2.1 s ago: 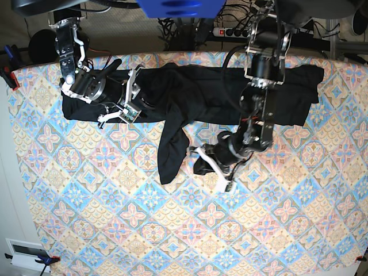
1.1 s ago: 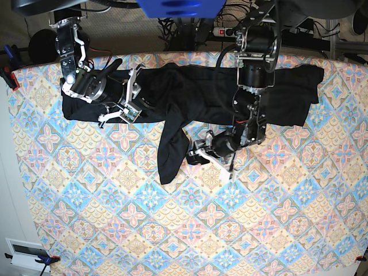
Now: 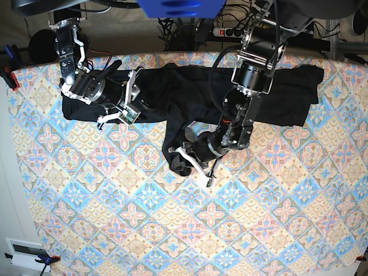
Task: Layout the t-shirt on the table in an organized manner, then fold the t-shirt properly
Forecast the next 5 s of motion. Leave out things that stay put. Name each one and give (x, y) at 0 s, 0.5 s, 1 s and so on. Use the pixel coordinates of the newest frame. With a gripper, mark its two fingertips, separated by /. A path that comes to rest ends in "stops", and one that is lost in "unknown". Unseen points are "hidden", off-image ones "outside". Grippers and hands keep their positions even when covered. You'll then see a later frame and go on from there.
black t-shirt: (193, 98) (197, 98) (197, 97) (195, 96) (194, 95) (194, 95) (194, 95) (193, 96) (190, 96) (209, 100) (209, 104)
robot's left gripper: (163, 166)/(163, 166) (213, 164)/(213, 164) (283, 139)/(282, 139) (295, 118)/(295, 118) (308, 104)/(296, 102) (334, 113)/(323, 115) (315, 105)/(305, 107) (291, 98)/(280, 98) (276, 104)/(274, 104) (321, 120)/(319, 120) (296, 127)/(293, 127)
robot's right gripper: (148, 107)/(142, 115) (148, 106)/(142, 114) (149, 106)/(143, 114) (150, 105)/(144, 113) (150, 106)/(144, 114) (149, 106)/(143, 114) (149, 107)/(143, 114) (149, 117)/(142, 125) stops

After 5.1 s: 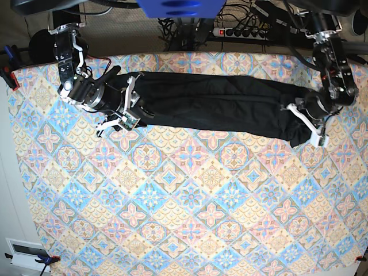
black t-shirt: (209, 104) (197, 103) stops
robot's left gripper: (291, 125)/(289, 125) (260, 113)/(258, 113) (245, 112)/(241, 112) (275, 125)/(264, 126) (291, 105)/(280, 106) (233, 97)/(221, 95) (241, 120)/(229, 117) (264, 124)/(253, 124) stops
robot's right gripper: (148, 115)/(142, 123) (143, 118)/(137, 126) (143, 118)/(137, 126) (143, 118)/(137, 126) (143, 118)/(137, 126) (141, 119)/(135, 127) (136, 112)/(129, 119) (102, 103)/(90, 111) (112, 101)/(101, 107) (121, 96)/(111, 100) (118, 102)/(108, 106)

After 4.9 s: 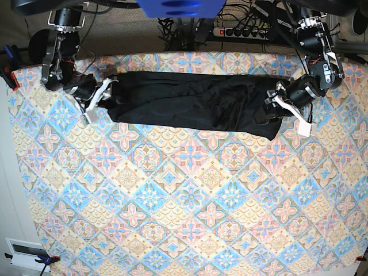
black t-shirt: (195, 103) (195, 103) (196, 103) (197, 103) (200, 103) (204, 103) (187, 107) (171, 110) (168, 110) (183, 108) (186, 107)
robot's left gripper: (265, 122)/(255, 122) (265, 122)/(255, 122) (265, 122)/(255, 122) (265, 122)/(254, 122) (265, 122)/(254, 122) (265, 125)/(255, 125) (266, 129)/(255, 129) (255, 118)/(243, 117) (216, 109)/(204, 107) (215, 110)/(203, 109) (240, 112)/(230, 112)
robot's right gripper: (127, 97)/(117, 101) (114, 95)/(104, 99) (140, 90)/(130, 95) (117, 89)/(106, 92) (142, 88)/(132, 91) (152, 89)/(146, 91) (127, 95)/(126, 95) (94, 113)/(93, 113) (129, 128)/(128, 129) (191, 98)/(189, 100) (205, 108)/(201, 115)

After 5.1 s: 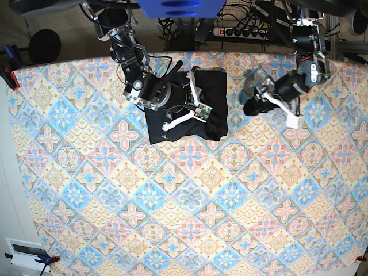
robot's left gripper: (252, 113)/(242, 114) (268, 123)/(260, 125) (268, 122)/(260, 125) (254, 121)/(245, 122) (252, 129)/(242, 130) (244, 134)/(233, 134) (233, 126)/(221, 125) (213, 127)/(203, 127) (213, 154)/(212, 154) (240, 150)/(230, 153) (223, 111)/(211, 109)
robot's right gripper: (204, 108)/(200, 115) (209, 89)/(205, 97) (219, 107)/(213, 119) (177, 121)/(168, 130) (203, 91)/(197, 102) (206, 54)/(202, 65) (183, 71)/(178, 83) (168, 85)/(161, 96) (166, 87)/(159, 97) (166, 87)/(160, 98) (162, 91)/(155, 101)

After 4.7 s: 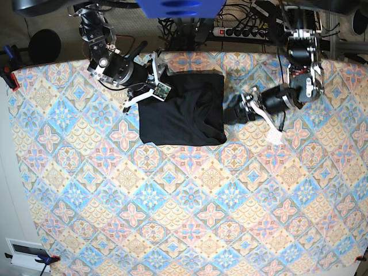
robot's left gripper: (233, 124)/(223, 124) (210, 103)/(197, 100) (212, 98)/(211, 98) (226, 82)/(225, 82) (224, 80)/(223, 80) (226, 82)/(225, 82) (226, 89)/(225, 89) (238, 97)/(238, 97) (240, 89)/(235, 88) (254, 87)/(244, 88) (217, 77)/(217, 76)
robot's right gripper: (166, 87)/(160, 98) (162, 90)/(155, 101) (153, 95)/(145, 105) (151, 86)/(144, 94) (139, 120)/(138, 121) (162, 116)/(161, 117) (153, 76)/(152, 77) (146, 91)/(145, 92) (151, 100)/(150, 102) (154, 101)/(153, 102) (147, 136)/(146, 137)

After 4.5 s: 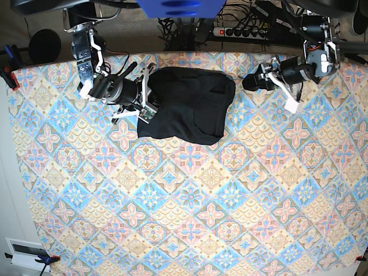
black t-shirt: (186, 105) (185, 106) (184, 107) (180, 110) (174, 117) (168, 125) (166, 128) (169, 129) (170, 130) (170, 130) (160, 129)
robot's left gripper: (254, 87)/(244, 88) (217, 77)/(217, 76) (210, 71)/(210, 71) (213, 101)/(213, 101) (191, 140)/(191, 140) (195, 149)/(194, 149) (185, 144)/(184, 144) (189, 139)/(189, 139) (202, 155)/(202, 155) (263, 148)/(263, 148) (270, 141)/(270, 141)
robot's right gripper: (154, 101)/(153, 102) (147, 136)/(146, 137) (151, 146)/(151, 146) (161, 125)/(160, 126) (128, 116)/(128, 116) (132, 116)/(132, 116) (145, 112)/(145, 112) (162, 105)/(162, 105) (181, 122)/(181, 122) (205, 135)/(205, 135) (202, 128)/(202, 128)

